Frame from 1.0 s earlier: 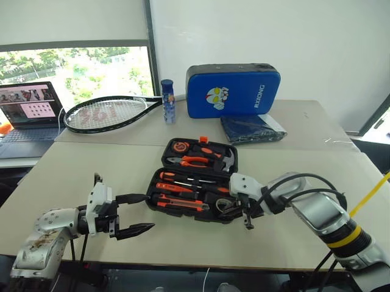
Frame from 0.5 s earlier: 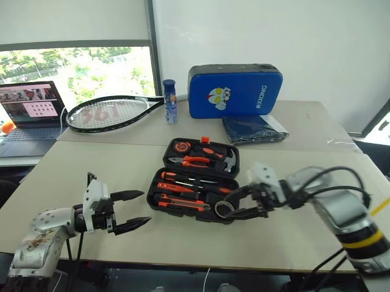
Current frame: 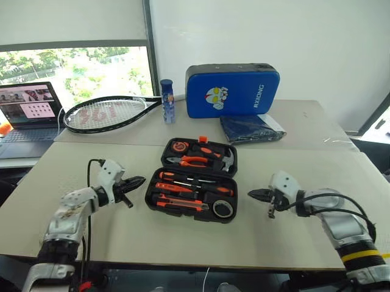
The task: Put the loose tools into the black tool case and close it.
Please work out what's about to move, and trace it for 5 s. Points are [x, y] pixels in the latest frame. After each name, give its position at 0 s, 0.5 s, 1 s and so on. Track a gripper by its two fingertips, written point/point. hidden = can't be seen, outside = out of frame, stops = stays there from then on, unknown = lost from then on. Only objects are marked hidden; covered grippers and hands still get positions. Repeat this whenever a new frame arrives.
black tool case: [193, 181] [193, 188] [193, 196] [193, 196] [193, 196] [193, 195] [194, 194] [194, 195] [195, 203] [195, 212] [195, 224]
black tape roll: [224, 209] [226, 217] [228, 227] [228, 227] [228, 227] [228, 227] [228, 227] [229, 230] [231, 237] [233, 244] [234, 246]
left gripper: [145, 178]/[146, 179] [148, 187]/[148, 189] [148, 201]/[148, 204] [135, 184]/[147, 191] [159, 173]/[162, 177] [162, 170]/[163, 173] [160, 169]/[160, 172] [155, 170]/[157, 177] [151, 178]/[157, 194] [146, 186]/[157, 210] [134, 195]/[144, 224]
right gripper: [247, 193]/[247, 194] [240, 194]/[240, 196] [236, 200]/[236, 203] [247, 178]/[238, 189] [235, 177]/[232, 181] [233, 176]/[232, 179] [234, 175]/[233, 178] [238, 176]/[236, 183] [243, 181]/[239, 197] [249, 186]/[241, 211] [259, 194]/[252, 222]

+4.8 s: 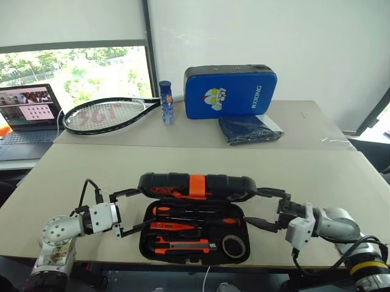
black tool case: [196, 218] [194, 232] [199, 222] [203, 213] [206, 203] [206, 200] [207, 197] [204, 197] [202, 197] stops
left gripper: [143, 190]/[156, 219] [121, 201]/[125, 231] [136, 209]/[138, 226] [152, 217]/[152, 221] [169, 207]/[169, 209] [188, 194]/[189, 195] [205, 182]/[205, 184] stops
right gripper: [253, 191]/[243, 218] [268, 200]/[266, 228] [258, 199]/[257, 215] [247, 198]/[247, 203] [239, 198]/[239, 200] [231, 211]/[231, 213] [224, 221]/[224, 223] [218, 220]/[218, 222] [217, 217]/[217, 219] [217, 214]/[217, 216] [214, 214]/[214, 216]

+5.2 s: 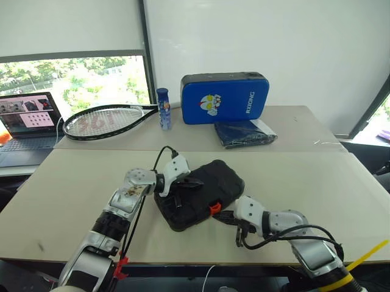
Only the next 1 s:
left gripper: [204, 182]/[204, 184] [203, 180]/[203, 182] [122, 190]/[132, 214]
right gripper: [212, 215]/[212, 217] [216, 214]/[216, 215] [278, 204]/[271, 234]

